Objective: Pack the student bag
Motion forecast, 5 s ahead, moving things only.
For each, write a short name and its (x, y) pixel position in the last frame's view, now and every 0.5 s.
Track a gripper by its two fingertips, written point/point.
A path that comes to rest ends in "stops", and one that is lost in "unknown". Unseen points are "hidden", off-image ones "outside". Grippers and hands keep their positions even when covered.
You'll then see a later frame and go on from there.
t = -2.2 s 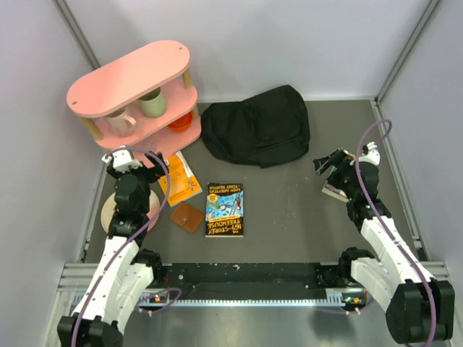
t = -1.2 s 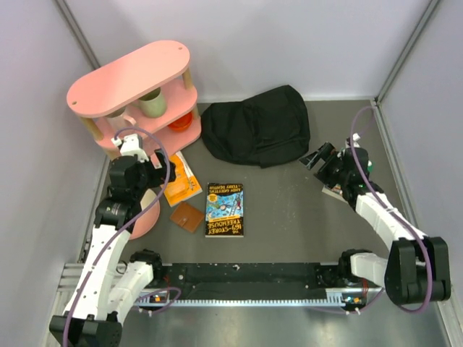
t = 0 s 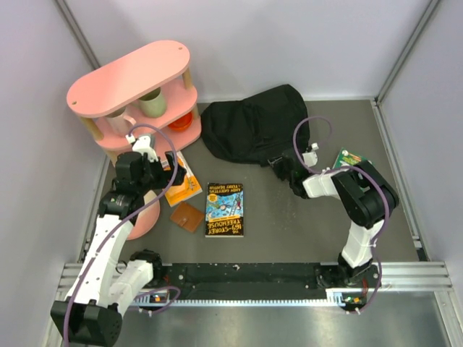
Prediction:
black backpack: (258, 127) (259, 128) (274, 143) (279, 153) (279, 154) (278, 152) (275, 150) (268, 168) stops
robot's left gripper: (160, 173)/(184, 170) (166, 174)/(189, 173) (173, 175)/(196, 175) (203, 168)/(224, 167) (223, 157)/(243, 155) (231, 165)/(231, 165) (239, 173)/(239, 173) (233, 209)/(248, 209) (224, 188)/(245, 191) (228, 150)/(249, 151) (267, 186)/(285, 187)
robot's right gripper: (270, 161)/(271, 163) (275, 156)/(275, 156) (303, 168)/(303, 168) (305, 185)/(305, 185) (304, 187)/(304, 187) (303, 188)/(303, 188) (312, 162)/(312, 162) (304, 178)/(316, 186) (306, 169)/(322, 180) (315, 146)/(329, 162) (308, 167)/(320, 183)

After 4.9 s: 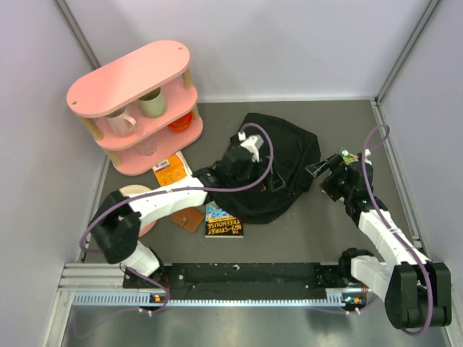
robot's left gripper: (264, 181)/(283, 182) (277, 193)/(290, 193) (284, 188)/(291, 187) (287, 188)/(291, 187) (287, 190)/(290, 189) (289, 188)/(290, 188) (289, 189)/(289, 189) (288, 192)/(288, 192) (288, 197)/(288, 197) (281, 212)/(281, 212) (272, 209)/(272, 209)
robot's right gripper: (308, 168)/(321, 183) (306, 167)/(317, 181) (304, 167)/(316, 182) (304, 169)/(315, 183) (303, 169)/(314, 184) (301, 170)/(313, 185) (302, 174)/(313, 187) (299, 176)/(310, 186) (303, 180)/(303, 180) (305, 182)/(305, 182) (303, 169)/(314, 181)

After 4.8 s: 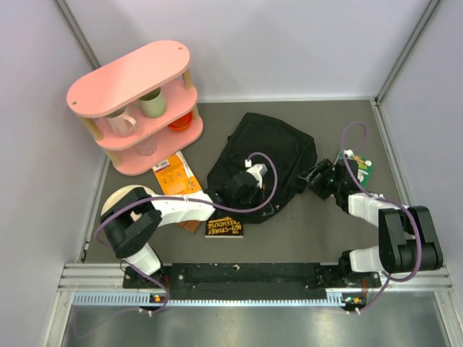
black backpack: (263, 168) (263, 168) (263, 168) (264, 166) (268, 160) (268, 160) (268, 160) (268, 160) (271, 159) (275, 161) (279, 161)
robot's left gripper: (273, 211)/(273, 211) (276, 204)/(276, 204) (276, 206)/(276, 206) (268, 209)/(268, 209) (244, 202)/(244, 202) (241, 205)/(241, 205) (243, 205)/(243, 205) (243, 206)/(243, 206) (234, 196)/(234, 196) (225, 194)/(225, 194) (233, 195)/(233, 195)
robot's right gripper: (300, 176)/(309, 186) (296, 176)/(307, 187) (285, 193)/(294, 201) (290, 195)/(290, 195) (297, 185)/(298, 186) (289, 187)/(298, 197) (270, 202)/(276, 215) (260, 195)/(262, 202) (269, 191)/(269, 191) (288, 192)/(288, 192) (302, 188)/(302, 188)

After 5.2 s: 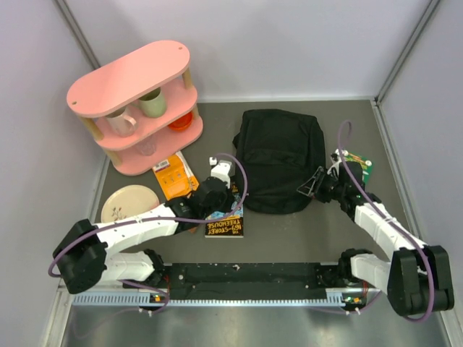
robot's left gripper: (233, 198)/(233, 198) (237, 205)/(239, 206) (227, 202)/(242, 209) (241, 167)/(260, 174) (245, 185)/(259, 191) (250, 195)/(257, 198) (254, 204)/(254, 204) (253, 199)/(253, 199) (258, 197)/(258, 197) (247, 191)/(247, 191) (249, 189)/(249, 189)
robot's right gripper: (299, 189)/(304, 192) (292, 193)/(304, 200) (292, 197)/(303, 205) (292, 197)/(303, 206) (289, 194)/(299, 203) (289, 194)/(298, 203) (285, 196)/(294, 206) (277, 201)/(284, 215) (270, 203)/(271, 210) (290, 198)/(290, 198) (293, 187)/(301, 195)

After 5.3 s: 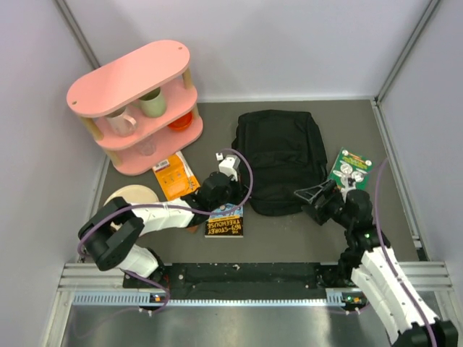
robot's left gripper: (250, 191)/(250, 191) (253, 190)/(253, 190) (252, 191)/(252, 191) (253, 192)/(253, 192) (249, 189)/(249, 189) (242, 181)/(242, 181) (237, 176)/(237, 176) (211, 165)/(230, 165) (196, 189)/(216, 188) (192, 196)/(212, 195) (197, 205)/(216, 204)
robot's right gripper: (296, 193)/(302, 206) (280, 206)/(284, 223) (271, 192)/(272, 205) (268, 196)/(269, 203) (269, 200)/(269, 200) (282, 203)/(282, 203) (283, 205)/(283, 205) (274, 196)/(282, 209) (259, 205)/(272, 205) (250, 213)/(263, 212) (236, 220)/(250, 222)

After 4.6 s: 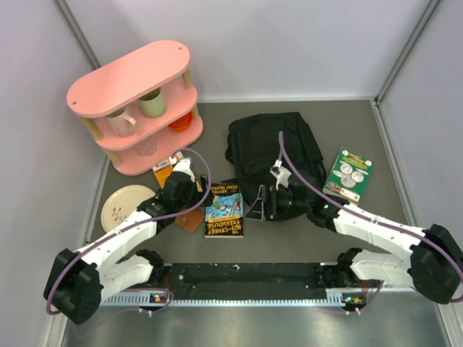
black and blue Treehouse book: (224, 210) (224, 210) (226, 210) (224, 208) (224, 207) (224, 206) (219, 201) (228, 199) (239, 198) (249, 199) (246, 207)
robot's left gripper: (192, 196)/(212, 195) (198, 206)/(217, 204) (208, 208)/(221, 207) (210, 203)/(218, 202) (213, 202)/(221, 201) (217, 202)/(217, 202) (212, 197)/(212, 197) (218, 190)/(218, 190) (233, 193)/(234, 193) (222, 188)/(235, 192) (231, 181)/(242, 189)
robot's right gripper: (246, 216)/(259, 215) (236, 219)/(249, 221) (234, 219)/(246, 222) (232, 218)/(242, 222) (231, 218)/(242, 222) (230, 218)/(241, 222) (233, 205)/(245, 206) (245, 197)/(256, 199) (247, 198)/(253, 200) (256, 199)/(257, 200) (250, 209)/(251, 209)

